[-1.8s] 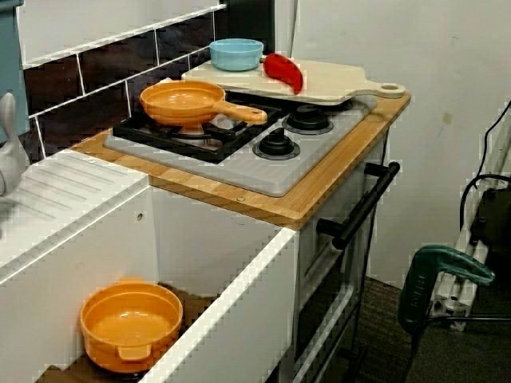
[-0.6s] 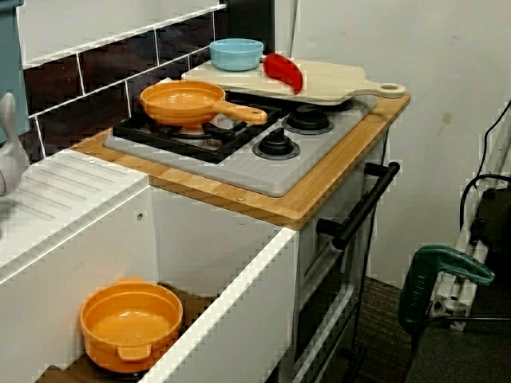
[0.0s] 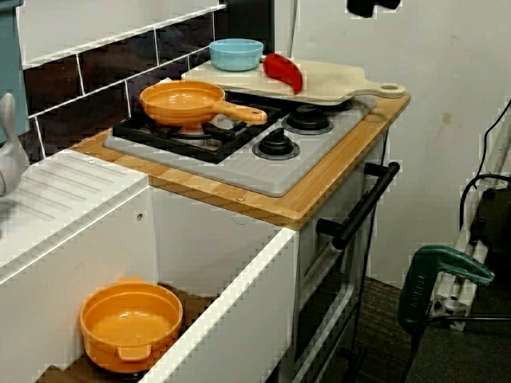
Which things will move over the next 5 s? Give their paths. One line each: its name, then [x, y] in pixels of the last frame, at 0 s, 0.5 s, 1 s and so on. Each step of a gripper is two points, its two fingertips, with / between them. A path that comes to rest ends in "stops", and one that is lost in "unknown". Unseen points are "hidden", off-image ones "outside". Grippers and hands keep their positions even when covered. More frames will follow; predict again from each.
black robot gripper: [362, 16]/[390, 7] [326, 24]/[355, 15] [291, 31]/[321, 23] [276, 37]/[306, 29] [273, 42]/[304, 35] [271, 47]/[302, 40] [269, 51]/[300, 45] [267, 53]/[297, 49] [264, 56]/[294, 53] [265, 62]/[293, 59] [269, 70]/[294, 67]

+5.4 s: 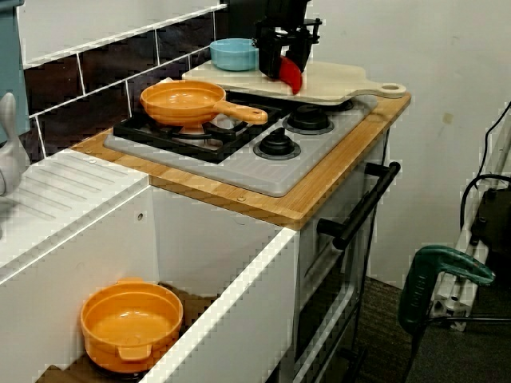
red chili pepper: [283, 72] [258, 66] [232, 59] [206, 53] [198, 70] [195, 93] [194, 97] stops
black robot gripper: [271, 77]/[295, 73] [244, 72]/[267, 67] [216, 66]/[239, 61] [188, 60]/[212, 55] [181, 71]/[207, 65] [178, 85]/[207, 78] [195, 70]/[224, 63] [218, 48]/[245, 41] [231, 36]/[257, 29] [228, 39]/[255, 32] [227, 43]/[252, 36]

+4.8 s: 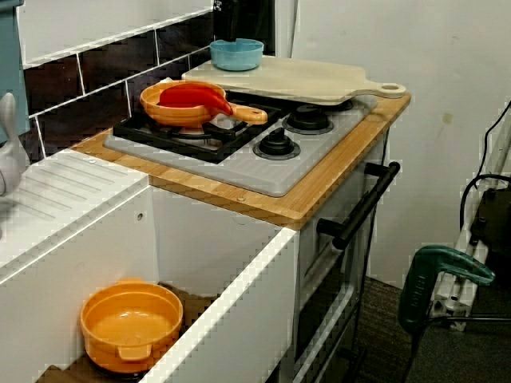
light blue bowl: [236, 54] [236, 54] [236, 54] [236, 54] [236, 54] [238, 55] [247, 56] [259, 58] [272, 61] [285, 64] [298, 67]
black robot gripper: [227, 41]/[253, 34] [227, 46]/[250, 39] [227, 52]/[248, 45] [226, 56]/[246, 47] [225, 61]/[244, 49] [225, 64]/[241, 51] [231, 63]/[239, 53] [243, 64]/[251, 55] [255, 65]/[264, 56] [268, 68]/[277, 59] [280, 72]/[291, 62]

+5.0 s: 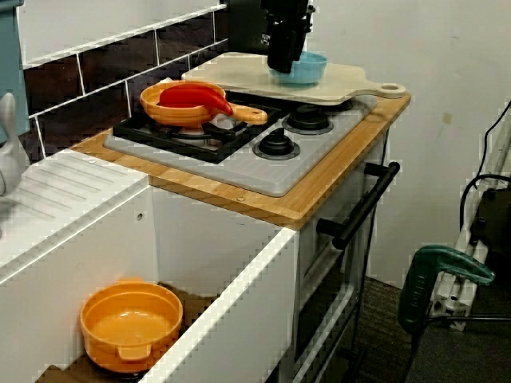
light blue bowl: [298, 67] [301, 70] [305, 73] stops
black robot gripper: [280, 72]/[291, 62] [282, 69]/[294, 62] [283, 67]/[297, 61] [287, 63]/[304, 57] [292, 57]/[313, 50] [298, 52]/[322, 44] [304, 54]/[332, 45] [311, 68]/[341, 59] [319, 81]/[350, 73] [326, 86]/[355, 78] [330, 90]/[358, 83]

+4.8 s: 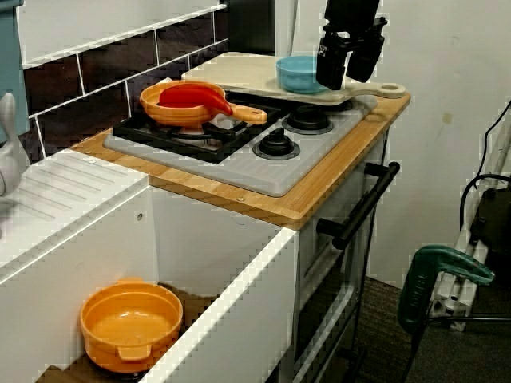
light blue bowl: [307, 74] [307, 74] [303, 73] [295, 71] [287, 68] [277, 65] [266, 63] [255, 60] [248, 59] [242, 57] [238, 57]
black robot gripper: [330, 89]/[359, 81] [330, 93]/[358, 85] [327, 94]/[352, 87] [319, 90]/[337, 85] [312, 87]/[322, 82] [302, 83]/[310, 79] [292, 79]/[299, 75] [281, 75]/[288, 72] [272, 70]/[279, 67] [265, 66]/[272, 63] [258, 65]/[266, 62]

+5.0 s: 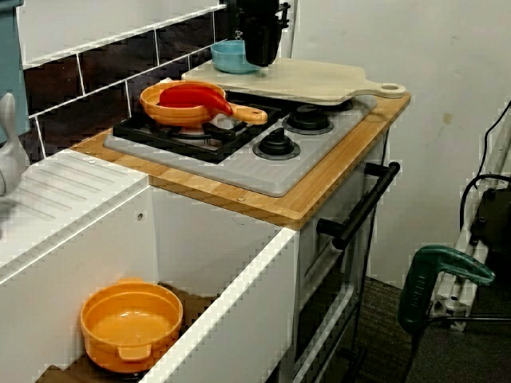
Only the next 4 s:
black robot gripper: [258, 65]/[266, 62] [248, 61]/[264, 56] [238, 57]/[261, 50] [223, 61]/[250, 53] [205, 70]/[233, 61] [189, 77]/[218, 68] [186, 81]/[216, 72] [183, 92]/[213, 82] [178, 106]/[209, 95]

